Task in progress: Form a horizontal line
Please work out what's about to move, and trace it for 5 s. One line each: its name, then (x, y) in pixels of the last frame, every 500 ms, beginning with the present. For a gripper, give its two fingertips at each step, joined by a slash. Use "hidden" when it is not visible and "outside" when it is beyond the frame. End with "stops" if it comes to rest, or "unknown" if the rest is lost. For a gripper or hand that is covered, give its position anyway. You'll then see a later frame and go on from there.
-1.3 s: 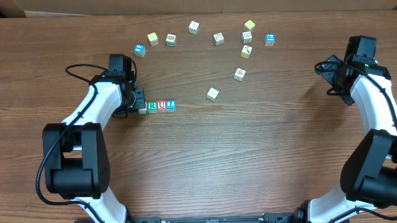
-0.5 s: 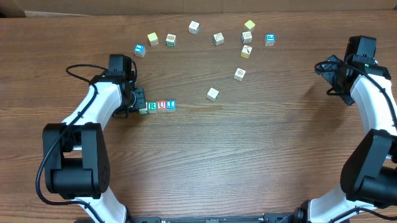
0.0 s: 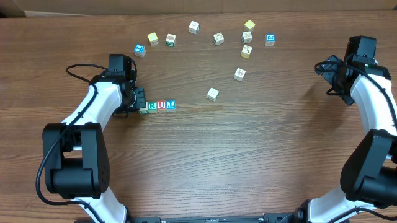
robot's left gripper: (136, 104)/(136, 104) (136, 104)/(136, 104) (136, 104)/(136, 104) (136, 104)/(136, 104) (122, 97)/(138, 95) (104, 92)/(125, 87) (82, 98)/(110, 89) stops

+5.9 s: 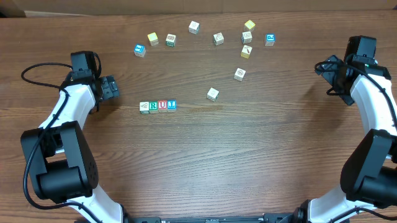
robot's right gripper: (324, 71)/(346, 92) (339, 56)/(362, 79) (311, 73)/(337, 93) (282, 107)/(310, 121) (283, 111)/(311, 125) (270, 101)/(298, 105) (264, 113)/(292, 110) (265, 120)/(293, 115) (266, 122)/(295, 117) (268, 129)/(297, 124) (272, 128)/(302, 122)

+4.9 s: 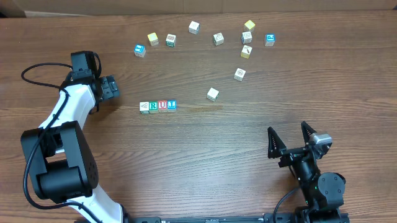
robot's left gripper: (82, 98)/(110, 89) (82, 98)/(110, 89) (82, 98)/(110, 89) (82, 98)/(110, 89) (82, 98)/(110, 89) (82, 98)/(110, 89) (83, 98)/(110, 88) (73, 84)/(103, 73) (91, 86)/(118, 77) (100, 100)/(127, 93) (98, 117)/(127, 112)

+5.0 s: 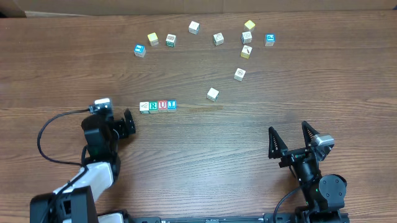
robot's left gripper: (98, 117)/(127, 112) (101, 128)/(130, 124) (99, 146)/(127, 137) (98, 153)/(126, 143) (98, 162)/(126, 152) (93, 150)/(124, 142) (93, 135)/(127, 132) (90, 133)/(125, 130) stops

